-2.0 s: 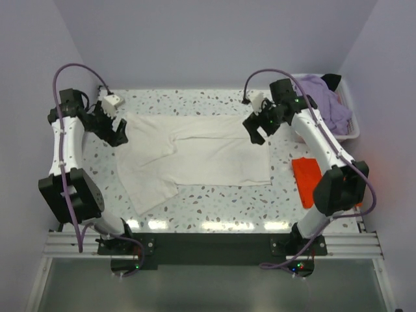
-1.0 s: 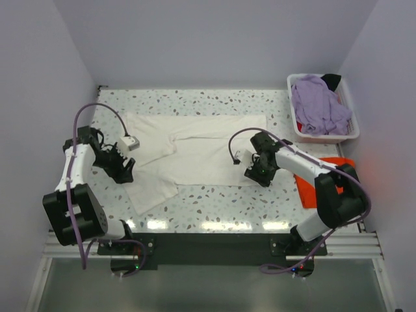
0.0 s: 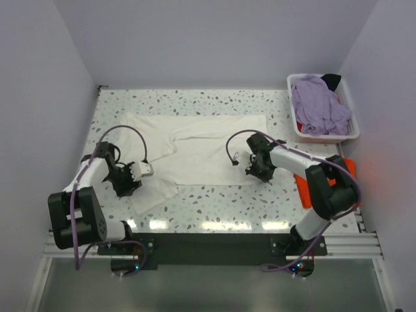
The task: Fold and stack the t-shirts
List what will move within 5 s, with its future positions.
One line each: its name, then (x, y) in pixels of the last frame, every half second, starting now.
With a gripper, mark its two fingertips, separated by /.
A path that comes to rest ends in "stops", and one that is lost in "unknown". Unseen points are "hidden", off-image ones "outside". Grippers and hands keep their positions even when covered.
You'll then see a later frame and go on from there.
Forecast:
white t-shirt: (187, 155) (187, 155) (187, 160) (190, 155) (190, 148) (190, 145) stops
robot's left gripper: (129, 184)/(132, 194) (131, 190)/(133, 198) (129, 198)/(129, 198) (124, 173)/(124, 173) (124, 149)/(124, 149) (128, 138)/(128, 138) (132, 132)/(132, 132) (133, 132)/(133, 132) (134, 131)/(134, 131) (136, 128)/(136, 128) (135, 128)/(135, 128)
robot's right gripper: (264, 181)/(264, 181) (264, 180)/(264, 180) (265, 186)/(265, 186) (266, 175)/(266, 175) (265, 164)/(265, 164) (263, 155)/(263, 155) (264, 151)/(264, 151) stops

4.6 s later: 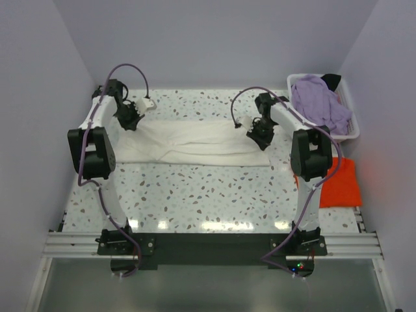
white t-shirt: (191, 143) (191, 143) (191, 143) (193, 145) (195, 148) stops
robot's left gripper: (136, 129)/(136, 129) (135, 128)/(135, 128) (133, 125)/(136, 128) (112, 149)/(122, 153) (118, 161)/(119, 161) (119, 169)/(124, 171) (129, 151)/(134, 152) (147, 154)/(152, 156) (129, 150)/(136, 149) stops
robot's right gripper: (263, 149)/(263, 149) (263, 150)/(263, 150) (261, 147)/(264, 142) (266, 164)/(273, 159) (270, 165)/(270, 165) (275, 170)/(281, 166) (232, 151)/(233, 151) (222, 159)/(223, 159) (210, 152)/(216, 150) (173, 163)/(180, 162) (159, 170)/(166, 171)

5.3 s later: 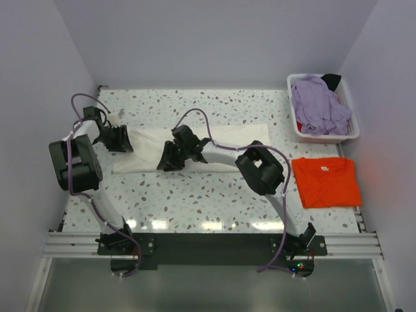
robot's left gripper: (126, 151)/(133, 150) (126, 150)/(133, 149) (126, 150)/(133, 149) (125, 146)/(131, 145) (129, 148)/(135, 147) (130, 149)/(134, 149) (130, 137)/(130, 137) (134, 133)/(134, 133) (134, 144)/(134, 144) (130, 143)/(135, 143) (141, 134)/(144, 134)
robot's right gripper: (158, 168)/(164, 170) (158, 166)/(163, 170) (157, 165)/(159, 167) (158, 165)/(158, 166) (159, 165)/(159, 165) (160, 165)/(160, 166) (160, 156)/(161, 156) (167, 151)/(167, 151) (167, 154)/(167, 154) (167, 155)/(172, 157) (195, 150)/(198, 149)

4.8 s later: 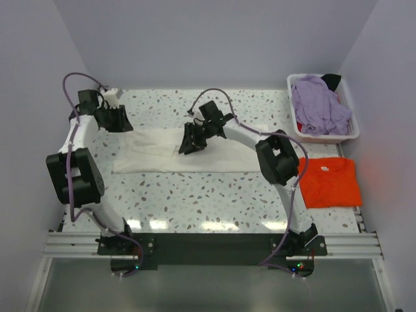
white t-shirt: (192, 150) (192, 150) (193, 151) (194, 160) (194, 164) (194, 179) (204, 173) (205, 170) (203, 168) (202, 156) (202, 153)
robot's left gripper: (128, 129)/(133, 129) (145, 144)/(148, 144) (145, 128)/(148, 128) (167, 105)/(173, 108) (159, 110)/(164, 112) (168, 133)/(172, 134) (197, 117)/(202, 119) (183, 111)/(187, 113) (184, 131)/(187, 132) (183, 122)/(186, 123) (180, 116)/(188, 119)
robot's right gripper: (180, 153)/(184, 154) (221, 150)/(224, 149) (238, 151)/(239, 150) (222, 178)/(223, 176) (227, 174)/(227, 174) (220, 201)/(220, 200) (228, 153)/(229, 152) (218, 137)/(219, 137) (221, 136)/(222, 136) (220, 125)/(221, 124) (218, 120)/(225, 117)

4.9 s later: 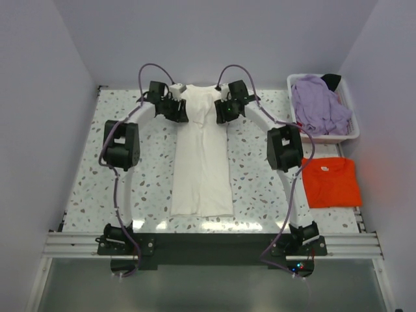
white t-shirt: (202, 153) (202, 153) (202, 153) (202, 153) (202, 153) (202, 153) (201, 151) (200, 140) (200, 134) stops
robot's left gripper: (182, 117)/(188, 120) (156, 76)/(174, 94) (171, 174)/(173, 195) (177, 204)/(174, 217) (184, 203)/(181, 214) (181, 210)/(181, 210) (180, 189)/(180, 189) (182, 148)/(182, 148) (183, 131)/(183, 131) (184, 134)/(184, 134) (179, 124)/(180, 134)
robot's right gripper: (218, 122)/(224, 119) (217, 90)/(232, 75) (220, 206)/(217, 186) (222, 217)/(220, 207) (222, 215)/(220, 208) (222, 212)/(222, 212) (217, 196)/(217, 196) (216, 163)/(216, 163) (213, 145)/(213, 145) (215, 143)/(215, 143) (215, 145)/(215, 133)

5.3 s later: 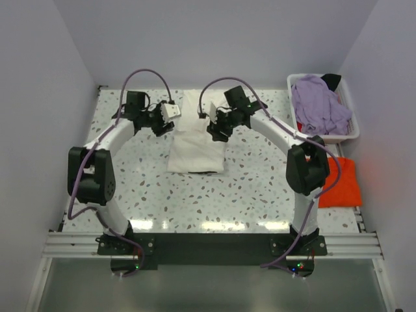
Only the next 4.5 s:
white t-shirt: (200, 133) (200, 133) (200, 134) (201, 135) (201, 135) (201, 135) (203, 121) (206, 144) (205, 161) (205, 166)
robot's left gripper: (170, 118)/(174, 130) (170, 157)/(176, 162) (174, 166)/(178, 167) (167, 154)/(172, 162) (179, 168)/(179, 179) (180, 169)/(180, 170) (180, 141)/(180, 141) (176, 164)/(176, 164) (179, 157)/(179, 157) (190, 136)/(190, 136)
robot's right gripper: (213, 141)/(214, 130) (214, 164)/(216, 161) (217, 172)/(219, 171) (222, 168)/(224, 159) (220, 181)/(219, 172) (220, 174)/(220, 174) (219, 146)/(219, 146) (227, 171)/(227, 171) (231, 168)/(231, 168) (235, 155)/(235, 155)

